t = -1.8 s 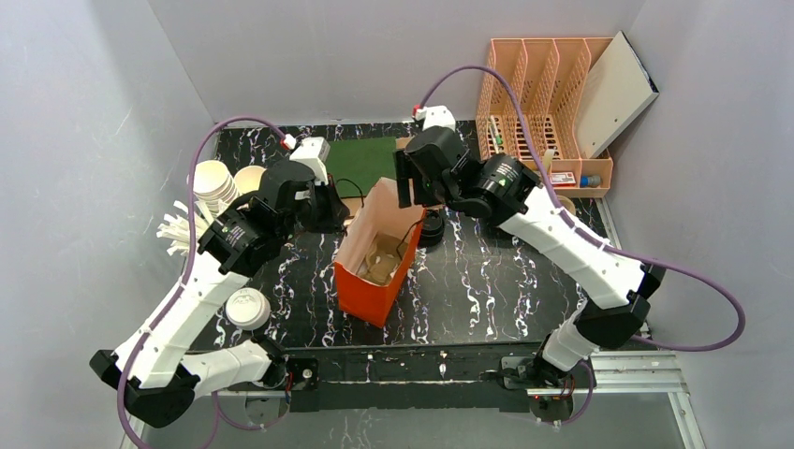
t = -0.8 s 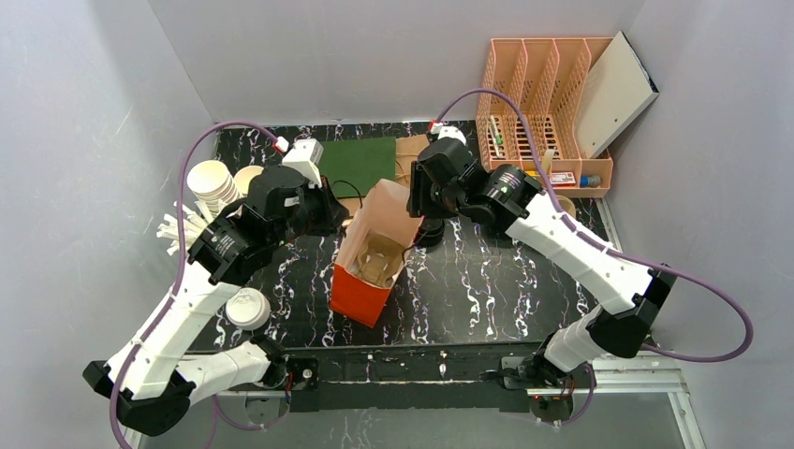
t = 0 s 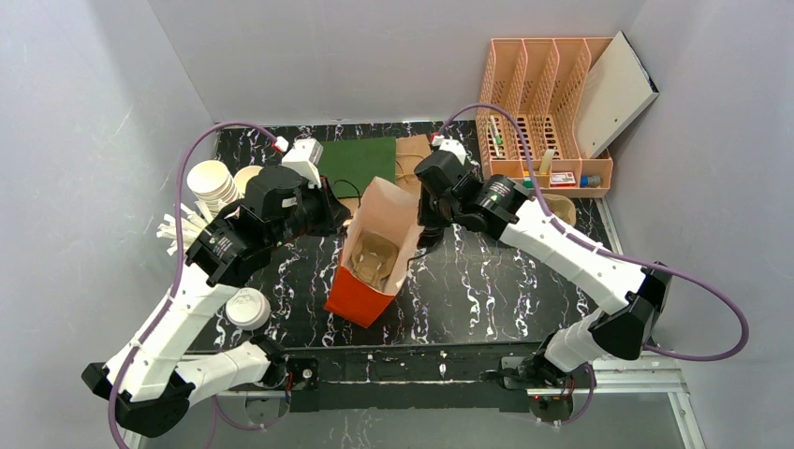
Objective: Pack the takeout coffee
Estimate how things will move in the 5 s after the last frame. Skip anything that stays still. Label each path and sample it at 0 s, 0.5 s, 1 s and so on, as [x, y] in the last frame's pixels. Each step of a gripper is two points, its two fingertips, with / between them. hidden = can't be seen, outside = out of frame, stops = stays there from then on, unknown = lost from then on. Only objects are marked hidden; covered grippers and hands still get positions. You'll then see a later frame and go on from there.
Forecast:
orange paper bag: [373, 253] [381, 236] [387, 243] [381, 238] [379, 237] [377, 238] [376, 235] [380, 222] [380, 207] [379, 194] [377, 197]
cardboard cup carrier: [372, 260] [376, 244] [384, 244] [379, 246] [379, 250] [378, 252] [378, 250] [383, 239] [384, 225] [384, 212] [382, 213]
left gripper: [352, 216]/[347, 224] [357, 228]/[353, 234] [361, 253]/[358, 259] [357, 242]/[354, 248] [350, 224]/[347, 230] [343, 219]/[339, 227] [344, 214]/[340, 223] [349, 203]/[344, 210] [346, 183]/[340, 189] [345, 165]/[337, 172] [333, 158]/[314, 165]
right gripper: [419, 223]/[427, 227] [408, 200]/[416, 206] [408, 196]/[416, 204] [403, 190]/[411, 199] [400, 192]/[408, 198] [402, 191]/[410, 198] [404, 185]/[412, 191] [412, 167]/[419, 172] [414, 155]/[423, 159] [416, 143]/[428, 147] [418, 138]/[444, 143]

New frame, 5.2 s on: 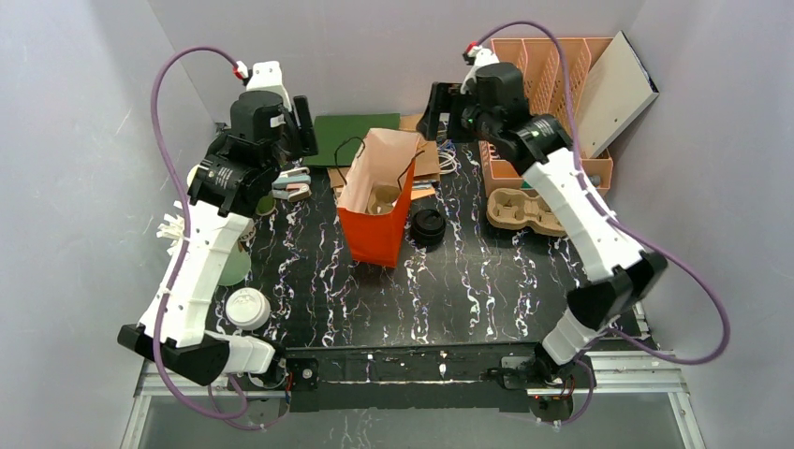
green paper cup: hidden hidden [254, 187] [254, 187] [254, 187] [257, 188] [278, 209] [297, 231] [306, 254] [314, 258] [318, 259]
green paper cup: [258, 196] [258, 196] [258, 196] [258, 196] [258, 196] [260, 196] [284, 216] [304, 237] [312, 261] [318, 265] [321, 267]
left gripper: [315, 151]/[292, 158] [298, 134]/[276, 139] [292, 154]/[272, 156] [288, 166]/[268, 168] [285, 171]/[268, 173] [273, 174]/[264, 176] [289, 195]/[280, 198] [304, 217]/[295, 221] [314, 241]/[306, 244] [318, 249]/[309, 250] [322, 254]/[313, 254]
right gripper: [422, 135]/[452, 140] [456, 155]/[484, 166] [462, 169]/[489, 181] [464, 177]/[489, 187] [464, 177]/[489, 187] [462, 177]/[486, 187] [451, 207]/[471, 218] [427, 247]/[445, 259] [356, 318]/[380, 336] [342, 316]/[359, 340] [333, 306]/[344, 334]

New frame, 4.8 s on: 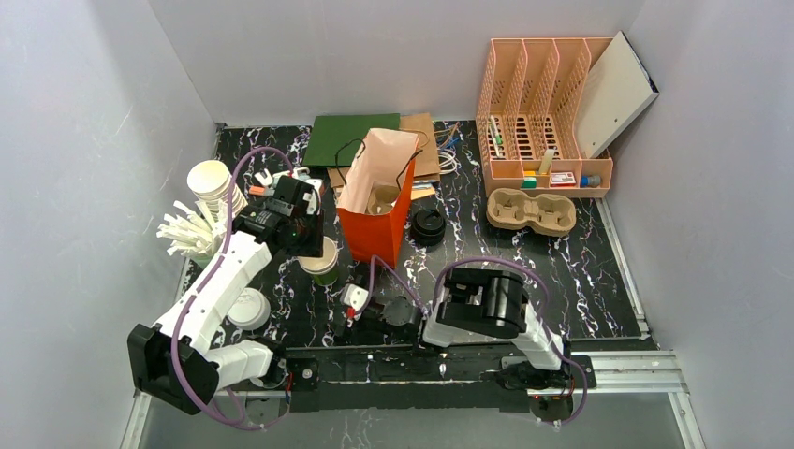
green paper cup: [319, 259] [318, 259] [315, 259] [316, 258] [316, 257] [316, 257] [316, 257] [313, 256] [306, 245] [295, 220] hidden
green paper cup: [321, 267] [321, 267] [319, 267] [319, 265] [319, 264] [319, 264] [318, 264] [316, 263] [311, 261] [305, 258] [296, 257]
left gripper: [320, 253]/[311, 253] [326, 256]/[316, 256] [325, 256]/[315, 256] [326, 255]/[316, 255] [328, 255]/[318, 255] [331, 257]/[321, 257] [331, 257]/[321, 257] [329, 256]/[319, 256] [323, 246]/[313, 247] [310, 222]/[300, 224] [298, 212]/[288, 214]
right gripper: [335, 311]/[346, 340] [330, 295]/[340, 323] [331, 273]/[317, 299] [333, 269]/[314, 292] [334, 265]/[311, 285] [334, 265]/[311, 285] [333, 265]/[311, 285] [331, 265]/[309, 284] [326, 263]/[305, 282] [320, 261]/[301, 281] [311, 260]/[293, 281]

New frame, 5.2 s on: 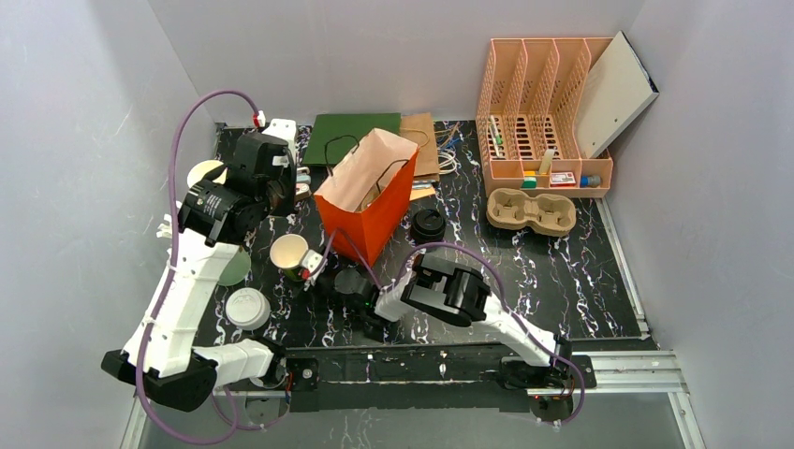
green paper cup: hidden hidden [296, 236] [317, 260] [363, 281] [396, 284] [418, 287] stops
black cup lid: [428, 223] [428, 223] [428, 223] [428, 223] [428, 223] [428, 223] [428, 223] [428, 222] [427, 217] [433, 210] [442, 215]
left gripper: [292, 212]/[282, 215] [294, 215]/[284, 217] [308, 239]/[298, 242] [329, 258]/[320, 261] [373, 278]/[365, 284] [410, 287]/[403, 293] [435, 292]/[427, 298] [436, 290]/[428, 298] [441, 287]/[429, 297] [445, 270]/[428, 288] [440, 260]/[423, 286]
right gripper: [305, 260]/[288, 282] [313, 270]/[300, 296] [345, 288]/[343, 317] [386, 268]/[400, 294] [448, 212]/[450, 233] [444, 204]/[448, 220] [440, 201]/[446, 214] [438, 206]/[443, 217] [438, 205]/[443, 214] [446, 199]/[451, 209] [457, 204]/[462, 214]

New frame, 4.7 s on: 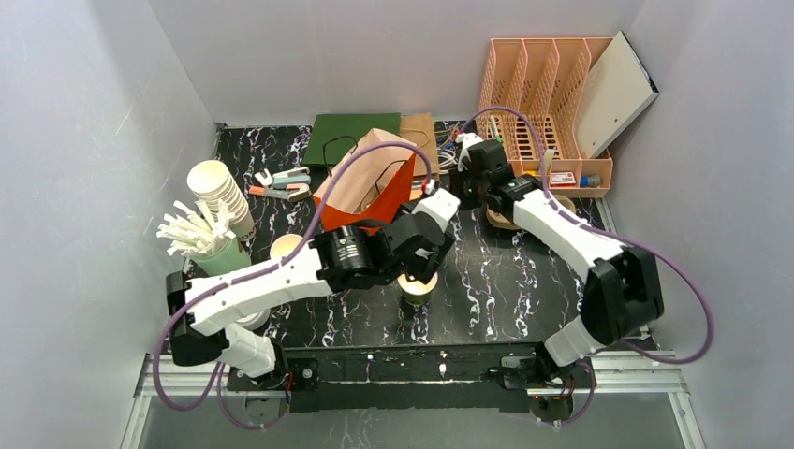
black cup lid: [437, 208] [448, 221] [455, 244] [456, 277] [457, 285] [457, 285] [457, 285] [453, 277] [443, 260] [429, 264] [420, 274]
left gripper: [444, 258]/[426, 282] [437, 261]/[421, 290] [432, 262]/[419, 294] [420, 260]/[412, 290] [417, 261]/[410, 292] [419, 263]/[412, 294] [421, 263]/[413, 295] [421, 263]/[413, 295] [406, 249]/[405, 282] [399, 244]/[400, 278] [399, 246]/[399, 281]
right gripper: [450, 197]/[455, 207] [463, 211]/[468, 220] [473, 226]/[482, 236] [463, 249]/[477, 257] [463, 265]/[475, 269] [463, 270]/[475, 274] [460, 272]/[472, 275] [463, 265]/[470, 268] [454, 249]/[461, 254] [439, 251]/[446, 256] [427, 259]/[436, 264]

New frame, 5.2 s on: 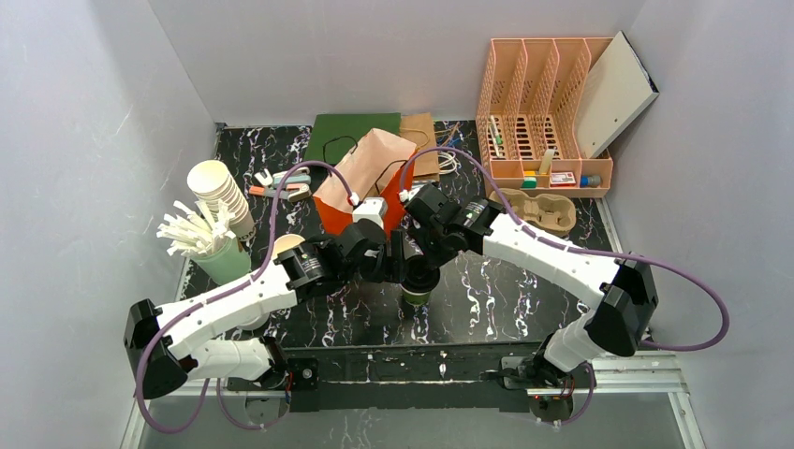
left gripper: [399, 247]/[399, 282] [400, 249]/[399, 282] [400, 252]/[399, 285] [399, 254]/[398, 288] [400, 256]/[399, 289] [402, 257]/[402, 290] [394, 257]/[395, 290] [386, 259]/[392, 290] [385, 267]/[393, 291] [384, 274]/[394, 292] [387, 274]/[396, 289]
right gripper: [426, 259]/[435, 264] [422, 259]/[436, 265] [427, 254]/[439, 263] [428, 252]/[439, 263] [425, 255]/[437, 265] [422, 258]/[434, 267] [427, 255]/[439, 264] [434, 254]/[446, 262] stops

